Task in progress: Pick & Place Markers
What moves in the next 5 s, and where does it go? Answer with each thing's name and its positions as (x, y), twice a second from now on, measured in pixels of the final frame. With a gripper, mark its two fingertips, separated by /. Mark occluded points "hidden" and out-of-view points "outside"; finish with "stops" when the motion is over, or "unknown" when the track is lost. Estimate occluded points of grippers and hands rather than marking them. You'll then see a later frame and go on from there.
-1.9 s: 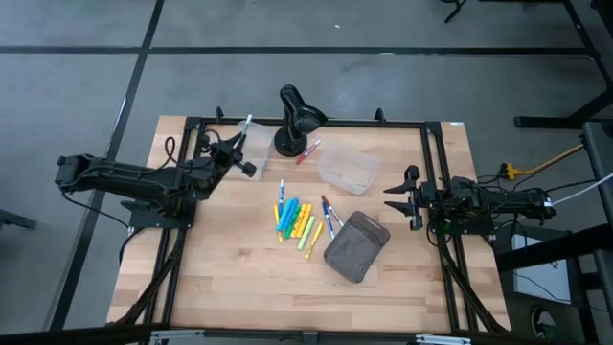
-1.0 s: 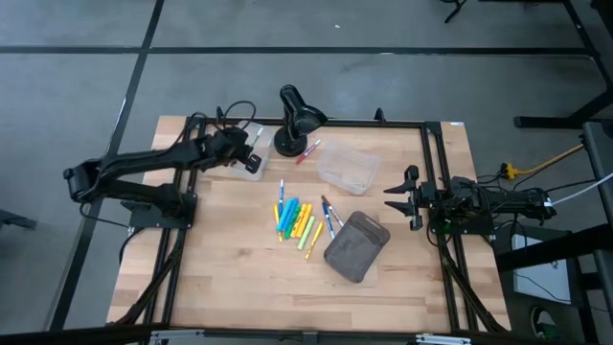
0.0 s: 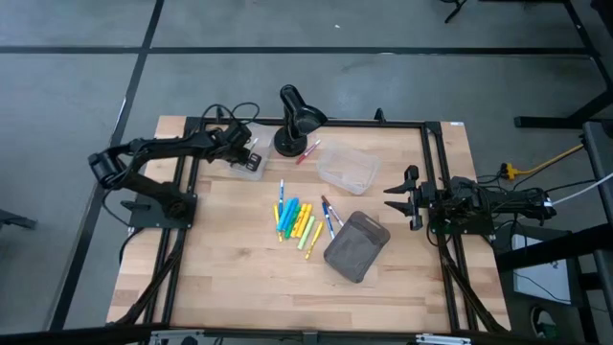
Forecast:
yellow pen: (278, 222) (278, 222) (278, 222) (278, 222) (278, 222) (278, 222) (278, 222) (278, 222) hidden (272, 224) (234, 217)
robot's left gripper: (246, 156)/(248, 157) (245, 157)/(247, 158) (244, 156)/(248, 158) (257, 144)/(259, 145) (281, 158)/(282, 161) (292, 194)/(290, 198) (290, 223)/(288, 228) (298, 226)/(297, 231) (291, 206)/(293, 211) (285, 211)/(287, 214) (284, 216)/(286, 219)

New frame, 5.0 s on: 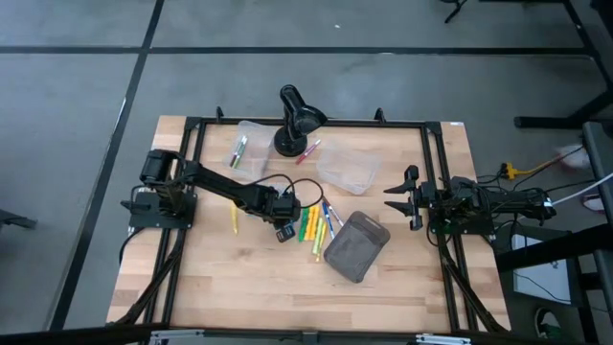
teal marker: hidden hidden hidden (259, 208) (262, 207) (267, 205) (287, 206) (306, 216) (314, 227) (323, 239) (349, 206)
blue and white pen: (286, 190) (295, 175) (298, 173) stops
robot's left gripper: (284, 216)/(286, 219) (282, 213)/(283, 217) (265, 203)/(266, 210) (260, 202)/(262, 213) (261, 207)/(262, 211) (265, 205)/(266, 208) (300, 202)/(301, 206) (310, 217)/(310, 221) (314, 237)/(313, 242) (329, 238)/(327, 242) (351, 202)/(350, 206)

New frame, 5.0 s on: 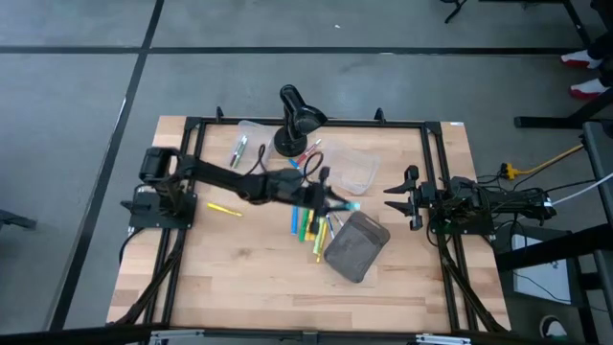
teal marker: (349, 206) (346, 172) (343, 165) (344, 163) (348, 164) (351, 165) (349, 166) (350, 165) (351, 160) stops
robot's left gripper: (351, 202)/(350, 206) (348, 169)/(348, 173) (344, 159)/(344, 163) (342, 166)/(341, 170) (349, 167)/(349, 171) (354, 162)/(353, 166) (351, 160)/(350, 166) (350, 158)/(350, 164) (333, 169)/(333, 174) (311, 189)/(313, 197) (296, 204)/(303, 214)

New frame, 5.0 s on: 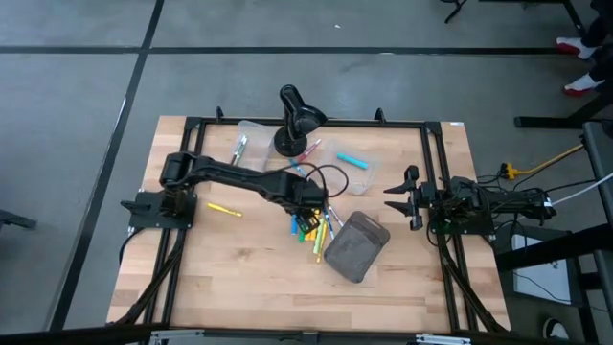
blue marker: (295, 217) (294, 217) (284, 216) (285, 218) (284, 208) (287, 205) (304, 202) (319, 198) (321, 193) (323, 191) (323, 185)
robot's left gripper: (296, 204)/(303, 214) (290, 208)/(297, 218) (285, 209)/(291, 218) (289, 211)/(291, 214) (291, 202)/(293, 205) (297, 197)/(298, 201) (313, 194)/(314, 198) (323, 194)/(323, 198) (324, 193)/(324, 197) (327, 192)/(326, 196) (327, 182)/(327, 186)

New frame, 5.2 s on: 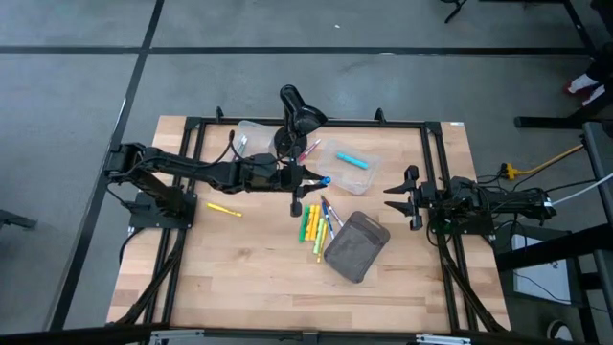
blue marker: (323, 181) (323, 179) (325, 178) (342, 178) (351, 177) (350, 172) stops
robot's left gripper: (327, 179)/(327, 183) (326, 178)/(326, 183) (327, 175)/(328, 179) (350, 173)/(351, 178) (358, 171)/(358, 175) (356, 163)/(356, 167) (355, 164)/(355, 168) (356, 168)/(356, 172) stops

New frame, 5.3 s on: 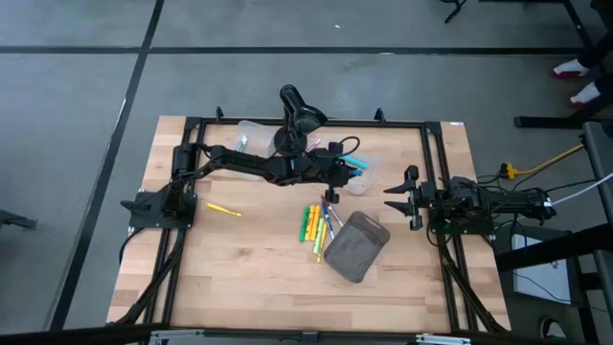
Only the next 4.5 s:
robot's left gripper: (356, 169)/(356, 173) (352, 158)/(352, 164) (349, 154)/(350, 162) (341, 155)/(342, 167) (325, 181)/(326, 194) (315, 185)/(312, 195) (310, 178)/(305, 187) (306, 175)/(302, 182) (306, 175)/(303, 181) (303, 180)/(300, 186)

